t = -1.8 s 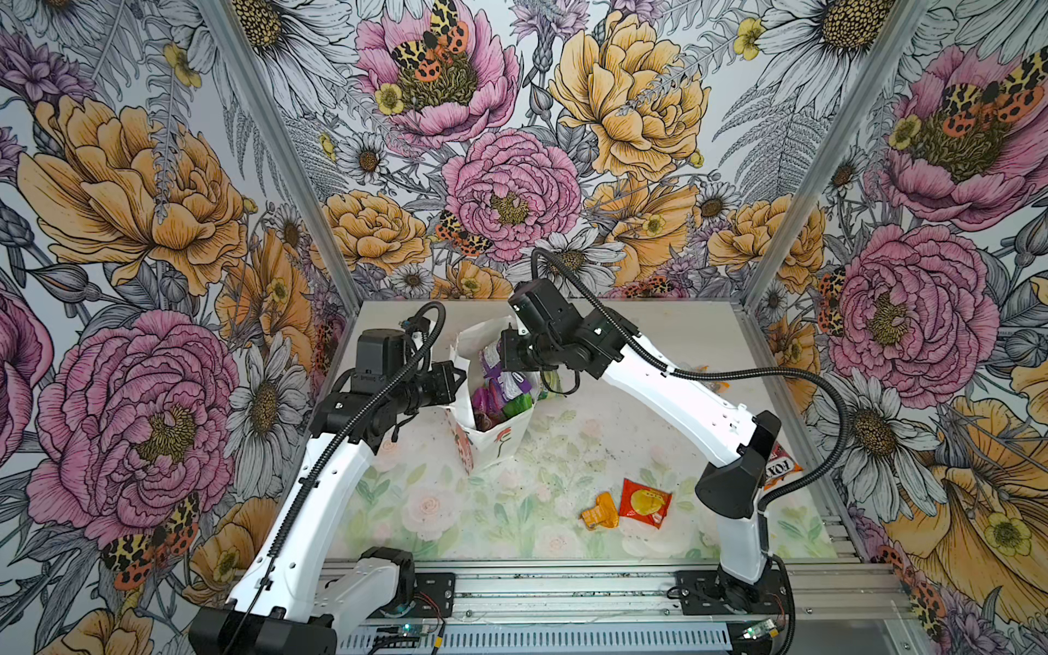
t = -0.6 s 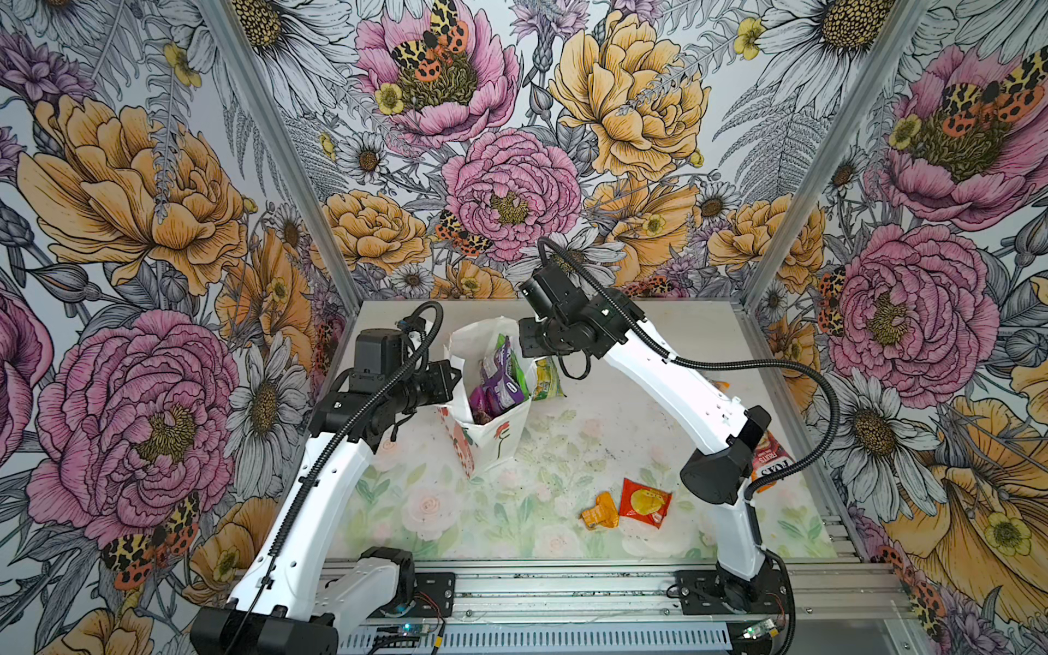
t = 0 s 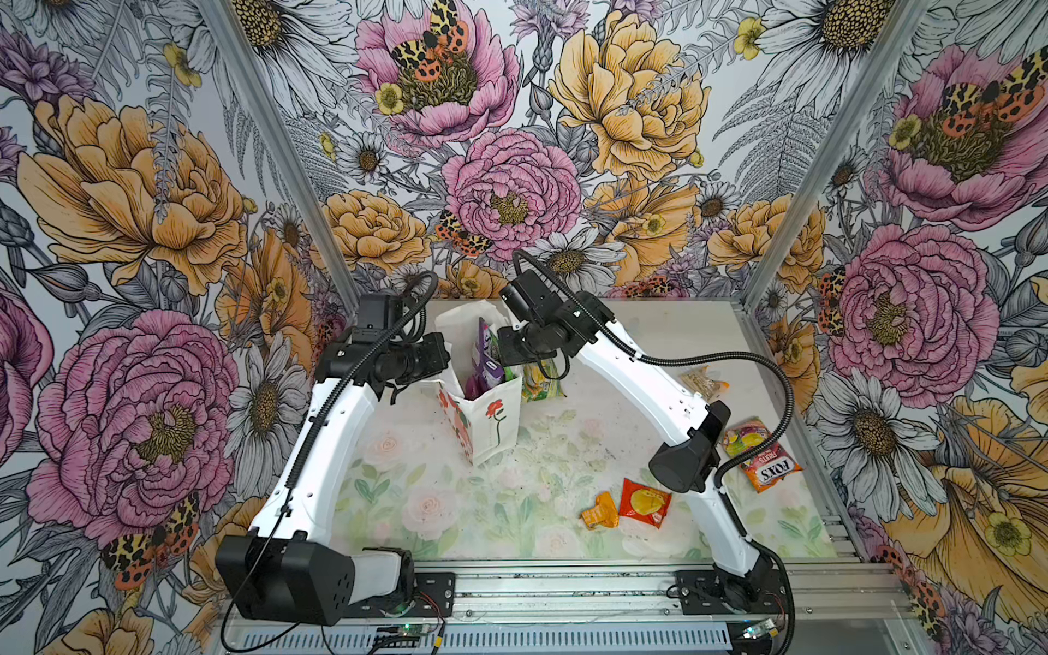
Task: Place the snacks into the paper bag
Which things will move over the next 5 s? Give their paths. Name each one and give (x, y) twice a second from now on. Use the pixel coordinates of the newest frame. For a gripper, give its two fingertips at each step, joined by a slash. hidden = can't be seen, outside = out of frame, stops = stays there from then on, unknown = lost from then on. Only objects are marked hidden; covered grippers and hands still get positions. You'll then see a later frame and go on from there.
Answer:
white paper bag with red flower: (478, 383) (463, 365) (487, 376) (523, 381) (538, 382) (524, 388) (506, 390) (495, 388) (480, 386) (462, 383) (462, 382)
purple candy packet: (488, 360) (457, 346) (478, 358) (525, 365) (547, 369) (531, 374) (509, 376) (493, 375) (476, 374) (455, 372) (454, 372)
green and yellow candy packet: (535, 380) (535, 380) (538, 379) (559, 380) (572, 382) stops
robot's left gripper: (449, 358)/(449, 358) (419, 342)/(419, 342) (441, 354)/(441, 354) (505, 341)/(505, 341) (514, 342)/(514, 342) (479, 372)/(479, 372) (463, 369)/(463, 369) (454, 368)/(454, 368) (434, 373)/(434, 373) (416, 372)/(416, 372) (423, 369)/(423, 369)
robot's right gripper: (509, 351)/(511, 351) (492, 339)/(493, 339) (500, 343)/(501, 343) (578, 356)/(579, 356) (579, 353)/(580, 353) (555, 369)/(559, 369) (546, 357)/(577, 357) (584, 343)/(619, 344) (561, 390)/(590, 383) (544, 390)/(568, 383) (544, 390)/(560, 385)

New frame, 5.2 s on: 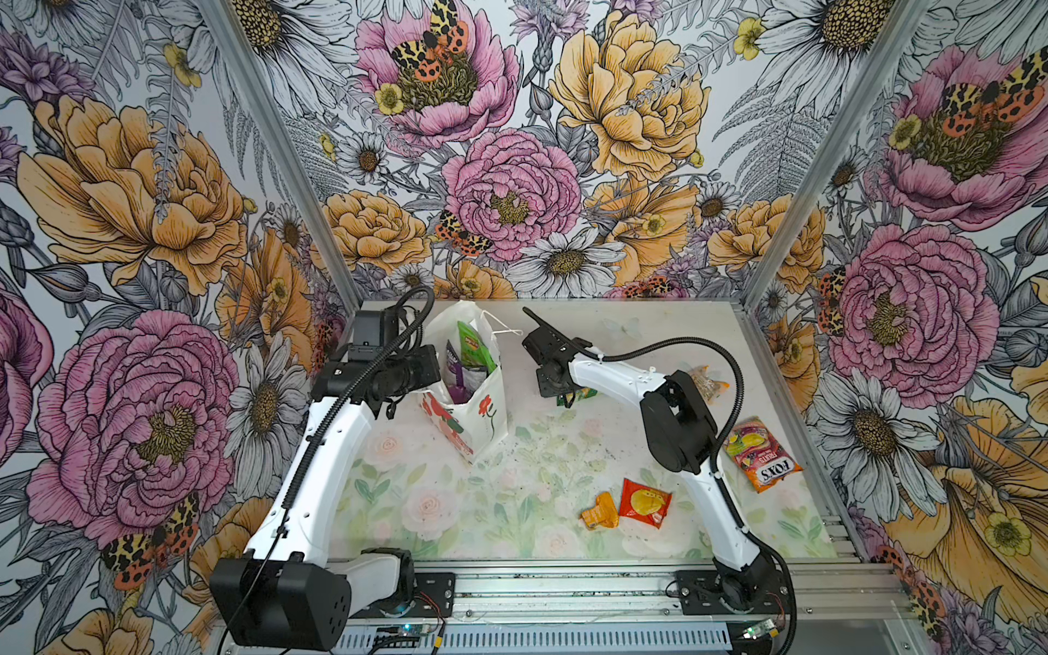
white paper bag with red flower: (463, 380) (491, 388) (519, 393) (510, 395) (501, 396) stops
purple candy packet: (455, 372) (485, 378) (516, 382) (505, 382) (495, 382) (495, 382) (495, 382) (495, 382) (495, 382) hidden hidden
green and yellow candy packet: (571, 386) (612, 406) (624, 409) (612, 387) (601, 365) (597, 305) (538, 294) (496, 324) (480, 358) (490, 363) (501, 367)
robot's left gripper: (436, 367)/(436, 367) (475, 370)/(475, 370) (484, 374)/(484, 374) (472, 373)/(472, 373) (464, 372)/(464, 372) stops
robot's right gripper: (560, 386)/(562, 385) (591, 404)/(592, 404) (602, 399)/(603, 399) (599, 383)/(600, 383) (599, 358)/(600, 358) (602, 298)/(603, 299) (539, 283)/(540, 283) (496, 320)/(497, 320) (475, 353)/(476, 353) (486, 371)/(487, 370) (515, 369)/(516, 369)

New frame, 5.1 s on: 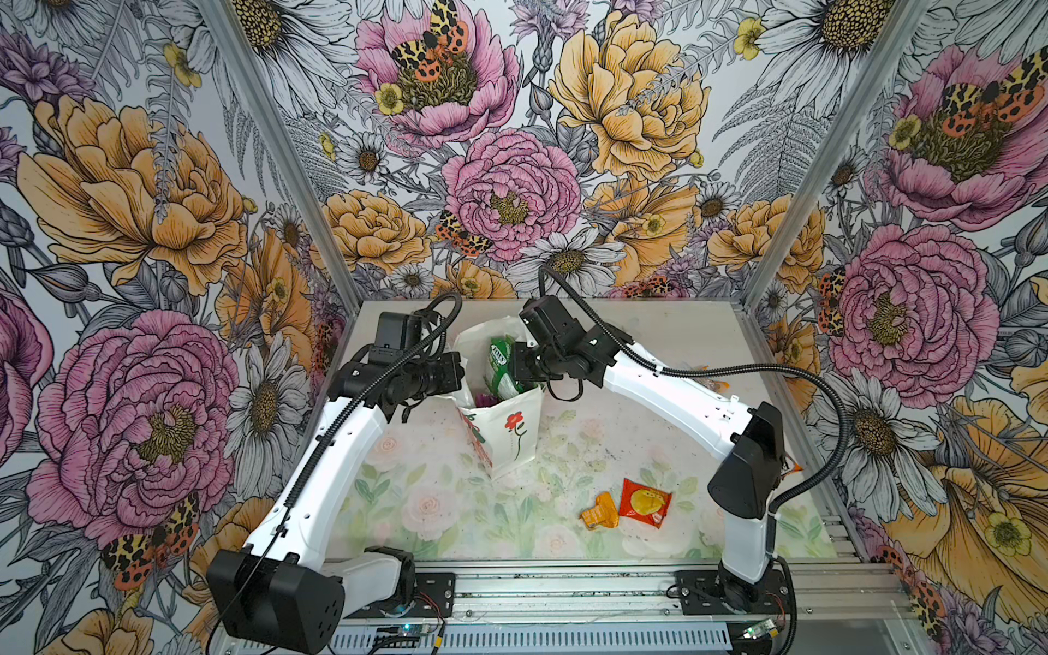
white paper bag with red flower: (501, 396) (503, 396) (501, 396) (506, 394) (529, 389) (551, 386) stops
green and yellow candy packet: (503, 368) (504, 370) (508, 370) (511, 371) (532, 373) (548, 380) (533, 387) stops
robot's left gripper: (462, 373)/(462, 373) (462, 372)/(462, 372) (462, 372)/(462, 372) (469, 373)/(469, 373) (496, 351)/(496, 351) (516, 359)/(516, 359) (509, 361)/(509, 361) stops
robot's right gripper: (509, 367)/(515, 367) (506, 361)/(530, 360) (540, 332)/(566, 333) (535, 354)/(541, 354) (576, 352)/(577, 352) (582, 364)/(583, 364) (573, 349)/(604, 355) (686, 355)/(729, 378) (748, 414)/(785, 451) (771, 447)/(799, 490) (764, 455)/(782, 495)

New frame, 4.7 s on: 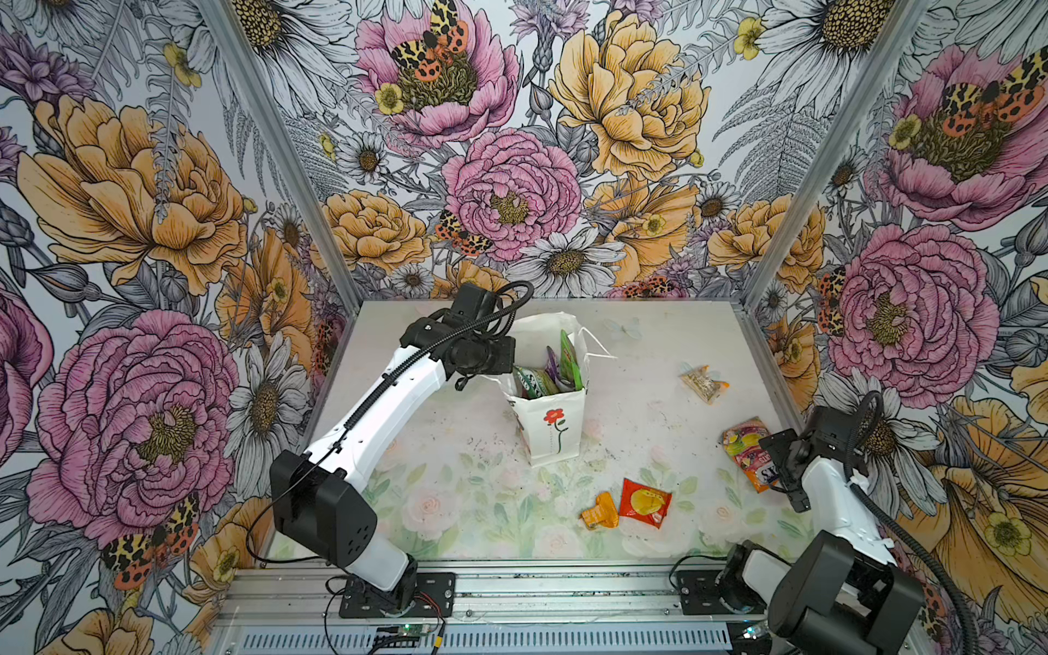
orange and pink candy packet: (758, 455) (757, 455) (755, 454) (737, 444) (704, 431) (691, 408) (683, 382) (661, 339) (581, 318) (569, 337) (557, 356)
robot's right gripper: (772, 450)/(797, 495) (763, 452)/(779, 489) (762, 453)/(770, 473) (746, 448)/(748, 451) (712, 439)/(714, 441) (692, 406)/(695, 407) (692, 379)/(695, 380) (672, 337)/(676, 337) (601, 314)/(606, 313) (571, 336)/(575, 335) (554, 354)/(558, 353)

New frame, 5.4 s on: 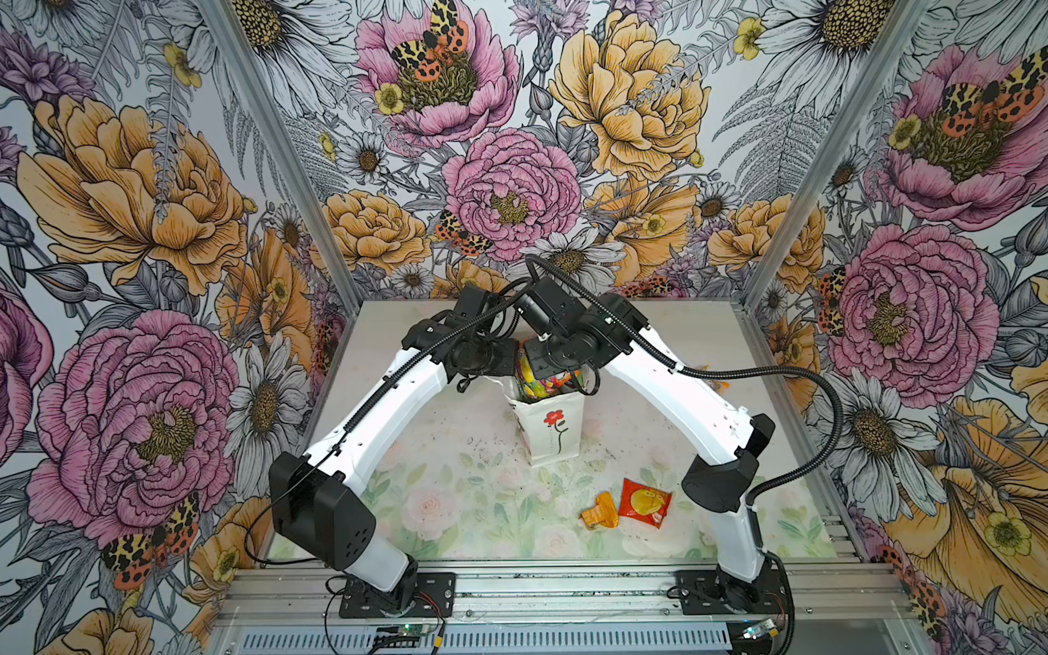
robot's right gripper: (544, 358)/(547, 357) (546, 358)/(549, 357) (550, 356)/(554, 356) (540, 360)/(557, 356) (558, 345)/(574, 342) (554, 356)/(567, 354) (566, 345)/(587, 342) (656, 354)/(690, 360) (701, 379)/(731, 397) (702, 390)/(730, 415) (694, 367)/(728, 390)

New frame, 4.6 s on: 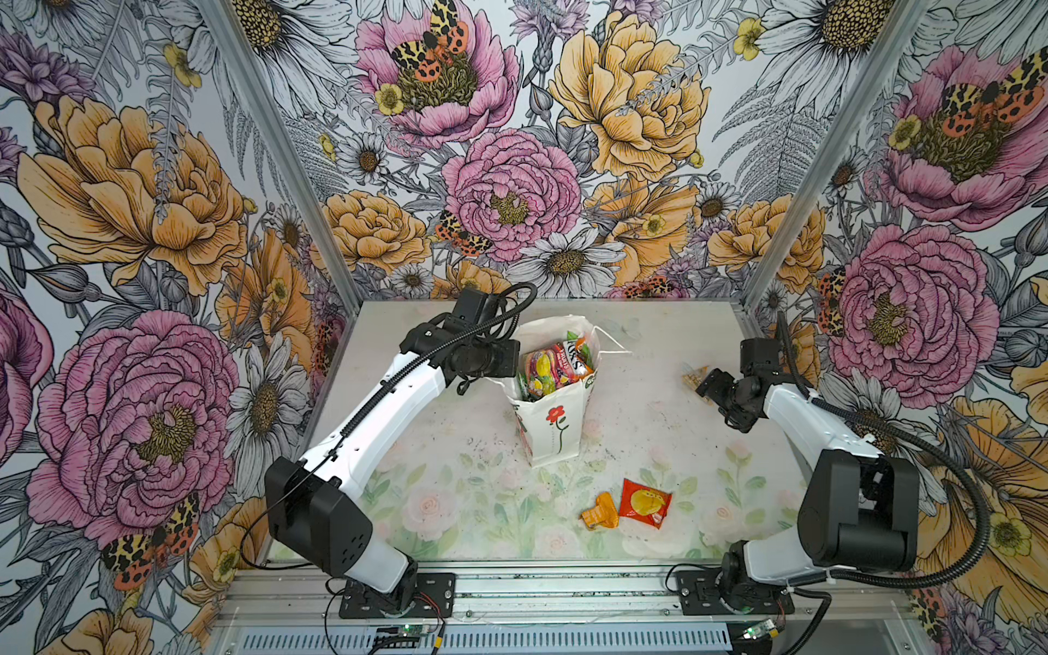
small clear and orange snack packet: (706, 383) (706, 383) (706, 387) (702, 399) (698, 402) (698, 392) (663, 345) (595, 328) (545, 352) (536, 359) (535, 357)
robot's right gripper: (700, 391)/(729, 416) (693, 363)/(726, 385) (684, 365)/(717, 384) (683, 392)/(707, 406) (690, 399)/(697, 403) (691, 395)/(697, 398) (662, 340)/(669, 343) (600, 322)/(608, 324) (550, 343)/(557, 343) (543, 350)/(551, 350) (535, 352)/(555, 353)

